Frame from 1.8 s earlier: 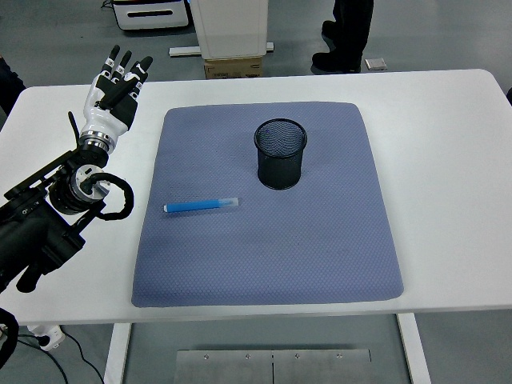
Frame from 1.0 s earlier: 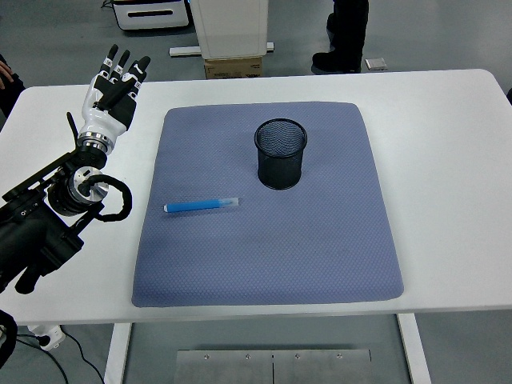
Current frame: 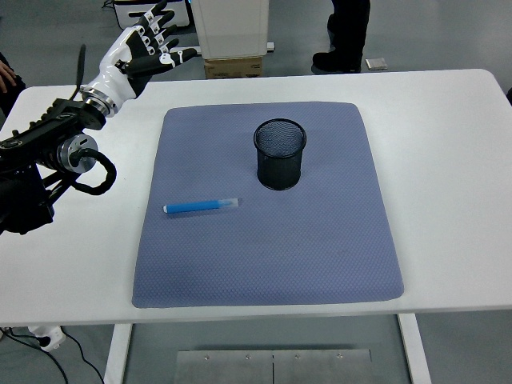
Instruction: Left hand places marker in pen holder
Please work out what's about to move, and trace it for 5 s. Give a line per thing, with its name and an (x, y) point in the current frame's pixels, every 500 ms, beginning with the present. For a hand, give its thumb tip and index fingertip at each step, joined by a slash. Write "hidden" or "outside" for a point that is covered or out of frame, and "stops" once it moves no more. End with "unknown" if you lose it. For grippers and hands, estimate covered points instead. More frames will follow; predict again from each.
blue marker with clear cap: (201, 206) (201, 206) (201, 206) (201, 206) (201, 206) (201, 206) (201, 206) (201, 206) (201, 206) (204, 202) (206, 196)
white and black robot hand: (195, 52)/(166, 2) (196, 125)/(196, 68) (199, 186)/(224, 127) (207, 220)/(241, 161) (204, 230)/(240, 172) (201, 232)/(241, 175) (200, 233)/(240, 178) (205, 226)/(235, 191) (206, 217)/(226, 199) (206, 210)/(221, 203) (206, 205)/(220, 201)

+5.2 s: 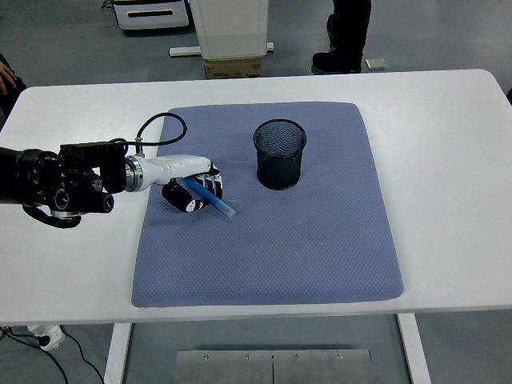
blue marker with clear cap: (206, 194) (207, 186) (213, 171) (218, 149) (238, 120) (265, 106) (294, 104) (299, 113) (302, 110) (302, 116) (301, 140)
white and black robot hand: (206, 202)/(220, 198) (208, 195)/(222, 190) (214, 181)/(228, 175) (219, 158)/(233, 151) (239, 130)/(255, 121) (267, 117)/(283, 106) (298, 114)/(314, 101) (302, 122)/(316, 106) (303, 120)/(316, 102) (305, 123)/(314, 102) (318, 127)/(320, 90)

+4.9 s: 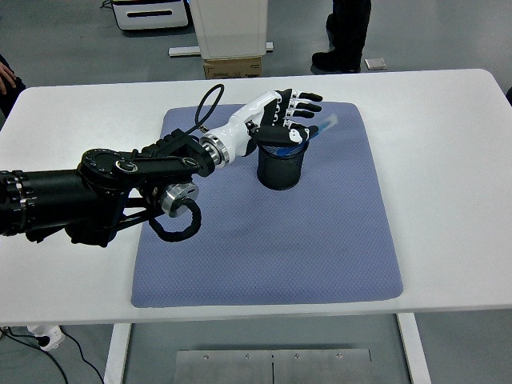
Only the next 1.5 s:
blue marker with clear cap: (305, 138) (283, 149) stops
white and black robot hand: (317, 130)/(322, 98) (324, 113)/(309, 50) (265, 57)/(230, 7) (198, 80)/(162, 52)

